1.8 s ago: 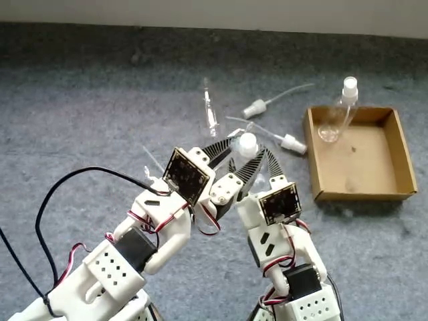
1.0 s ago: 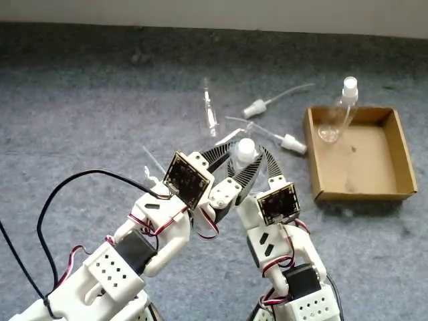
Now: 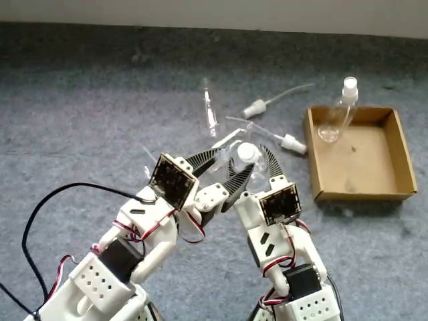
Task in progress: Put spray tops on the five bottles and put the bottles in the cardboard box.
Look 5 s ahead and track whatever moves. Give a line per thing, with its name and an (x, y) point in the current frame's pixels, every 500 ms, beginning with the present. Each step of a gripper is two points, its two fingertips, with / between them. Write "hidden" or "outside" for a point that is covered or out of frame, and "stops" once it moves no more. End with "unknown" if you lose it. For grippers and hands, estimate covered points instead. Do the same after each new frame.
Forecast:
clear bottle with white spray top: (251, 168) (252, 168) (255, 169) (259, 171) (279, 168) (329, 155) (386, 136) (408, 124) (404, 112) (399, 107) (394, 105)
left gripper: (225, 147)/(255, 163) (188, 169)/(214, 181) (151, 175)/(167, 177) (126, 182)/(140, 181) (115, 189)/(130, 187) (123, 191)/(135, 190) (125, 191)/(135, 190) (126, 188)/(136, 187) (126, 188)/(136, 187) (127, 186)/(137, 185) (127, 184)/(137, 183)
right gripper: (231, 157)/(261, 144) (231, 157)/(262, 144) (235, 160)/(265, 148) (240, 165)/(270, 154) (258, 161)/(293, 153) (308, 146)/(347, 145) (367, 125)/(401, 136) (393, 110)/(423, 127) (390, 100)/(419, 117) (386, 97)/(414, 113) (381, 96)/(409, 111)

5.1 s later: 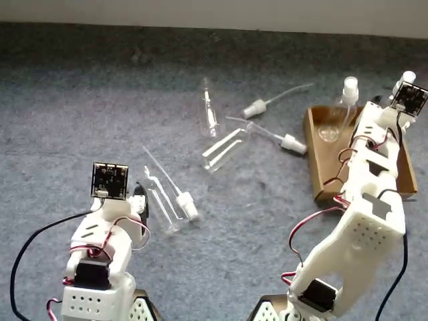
clear bottle with white spray top: (393, 104) (391, 103) (386, 107) (383, 108) (384, 111) (385, 114) (389, 116) (389, 118) hidden hidden hidden
right gripper: (380, 96)/(408, 110) (380, 93)/(406, 109) (376, 96)/(402, 112) (373, 97)/(399, 112) (371, 101)/(400, 116) (370, 107)/(403, 120) (369, 108)/(405, 121) (368, 110)/(406, 122) (370, 119)/(411, 133) (373, 125)/(415, 139) (375, 129)/(420, 143)

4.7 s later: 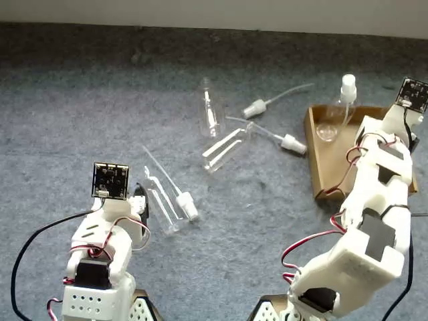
left gripper: (127, 184)/(137, 183) (127, 184)/(137, 183) (121, 183)/(132, 182) (103, 184)/(114, 182) (84, 177)/(94, 175) (84, 177)/(94, 175) (70, 178)/(80, 175) (61, 179)/(71, 175) stops
right gripper: (374, 126)/(417, 140) (376, 130)/(421, 144) (372, 148)/(418, 158) (314, 164)/(356, 165) (231, 191)/(265, 175) (208, 188)/(239, 170) (170, 202)/(199, 183) (148, 212)/(175, 194) (150, 216)/(177, 199) (151, 216)/(175, 202) (150, 212)/(172, 198)

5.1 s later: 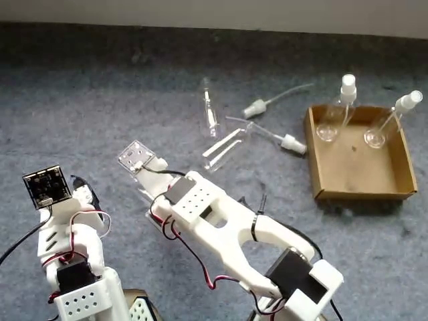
clear plastic bottle: (155, 199) (195, 181) (221, 187) (236, 203) (240, 199) (242, 205) (243, 211) (244, 212) (245, 219) hidden (242, 217)
left gripper: (62, 179)/(72, 175) (72, 176)/(82, 173) (78, 175)/(88, 171) (81, 174)/(91, 170) (85, 173)/(95, 170) (85, 173)/(95, 170) (85, 173)/(95, 170) (85, 173)/(95, 170) (85, 173)/(95, 170) (93, 171)/(101, 169) (95, 171)/(103, 169)
right gripper: (149, 211)/(172, 197) (188, 195)/(212, 180) (214, 201)/(240, 185) (229, 215)/(255, 202) (231, 211)/(258, 199) (233, 218)/(259, 205) (235, 224)/(261, 211) (236, 223)/(262, 210) (232, 225)/(258, 213) (229, 225)/(255, 214) (227, 223)/(254, 211)

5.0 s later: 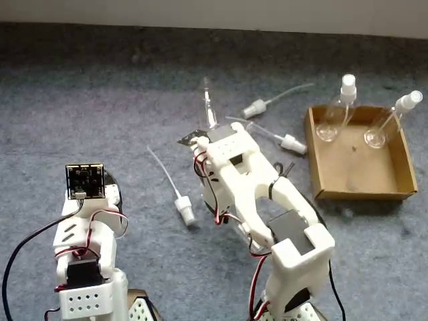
clear plastic bottle: (242, 217) (235, 184) (255, 185) hidden (265, 189) (275, 188) (278, 187) stops
left gripper: (95, 171)/(103, 169) (95, 171)/(103, 169) (96, 171)/(104, 169) (95, 171)/(103, 169) (100, 172)/(108, 171) (107, 178)/(118, 179) (105, 184)/(122, 189) (107, 184)/(129, 196) (120, 184)/(147, 199) (148, 192)/(176, 200) (162, 203)/(197, 204)
right gripper: (227, 223)/(254, 211) (226, 200)/(253, 187) (243, 196)/(275, 186) (242, 193)/(274, 183) (247, 189)/(280, 181) (257, 185)/(289, 180) (259, 184)/(292, 180) stops

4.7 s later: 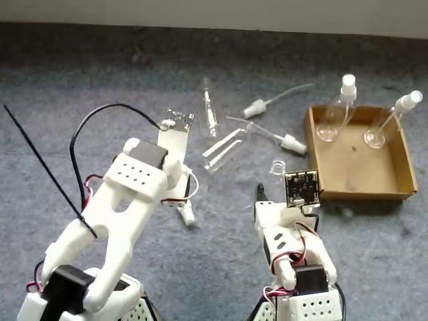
white spray top with tube: (177, 194) (177, 194) (177, 194) (174, 192) (152, 181) (129, 158) (111, 144) (131, 168) (152, 198) (160, 195) (160, 197)
left gripper: (159, 195)/(187, 200) (164, 209)/(203, 206) (171, 209)/(194, 207) (170, 208)/(186, 207) (145, 198)/(160, 202) (115, 174)/(130, 181) (91, 158)/(104, 165) (104, 172)/(110, 184) (127, 191)/(127, 206) (136, 188)/(136, 203) (136, 189)/(136, 204)

